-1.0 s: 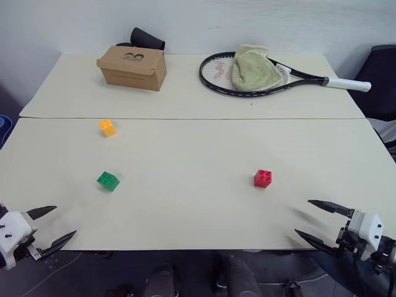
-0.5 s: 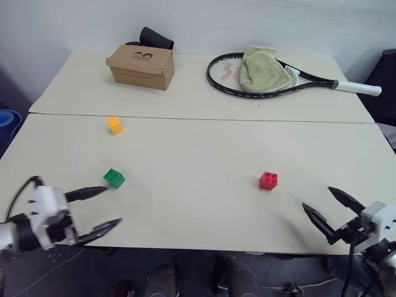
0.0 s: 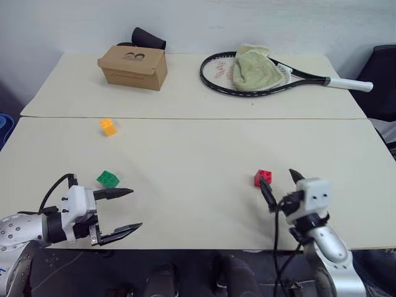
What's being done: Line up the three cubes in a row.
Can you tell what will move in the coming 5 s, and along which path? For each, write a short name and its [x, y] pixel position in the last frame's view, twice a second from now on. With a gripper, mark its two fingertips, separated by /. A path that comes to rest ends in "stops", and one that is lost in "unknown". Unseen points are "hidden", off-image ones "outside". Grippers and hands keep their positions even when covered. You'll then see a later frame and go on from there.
red cube: [263, 178] [260, 178] [248, 177] [231, 178] [228, 183] [229, 183] [228, 183] [230, 183] [232, 183] [230, 183] [228, 183]
green cube: [108, 180] [106, 181] [105, 181] [106, 181] [106, 181] [109, 180] [107, 181] [116, 177] [157, 175] [194, 180] [191, 181]
left gripper: [134, 191]/[143, 223] [138, 190]/[146, 223] [136, 192]/[144, 224] [125, 195]/[137, 225] [98, 200]/[117, 227] [36, 204]/[67, 216] [69, 175]/[93, 188] [107, 168]/[121, 178] [155, 167]/[160, 179] [179, 171]/[182, 185] [138, 169]/[148, 187]
right gripper: [290, 169]/[260, 177] [273, 169]/[249, 171] [250, 172]/[240, 177] [227, 162]/[228, 181] [235, 144]/[235, 176] [254, 163]/[250, 196] [246, 162]/[242, 198] [248, 161]/[244, 198] [263, 173]/[257, 208] [271, 179]/[263, 214] [267, 169]/[257, 203]

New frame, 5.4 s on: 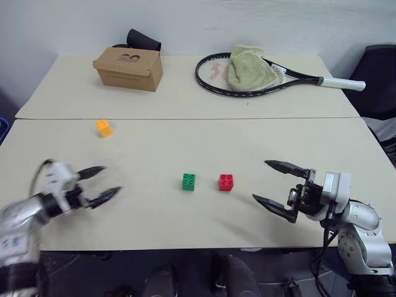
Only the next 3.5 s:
red cube: [226, 183] [233, 184] [234, 184] [234, 184] [233, 183] [231, 183] [235, 184] [235, 183]
green cube: [189, 182] [197, 181] [197, 182] [197, 181] [196, 181] [194, 181] [198, 181] [198, 181]
yellow cube: [104, 128] [116, 124] [114, 125] hidden hidden [130, 109] [148, 166] [156, 177]
left gripper: [105, 168]/[121, 187] [45, 160]/[75, 157] [86, 126]/[111, 124] [105, 122]/[123, 121] [106, 125]/[121, 121] [120, 107]/[134, 112] [149, 159]/[152, 172] [160, 169]/[160, 183]
right gripper: [264, 161]/[252, 194] [252, 146]/[239, 177] [250, 146]/[236, 177] [252, 153]/[238, 183] [253, 159]/[240, 188] [261, 164]/[247, 194] [270, 170]/[261, 203] [273, 170]/[264, 203]

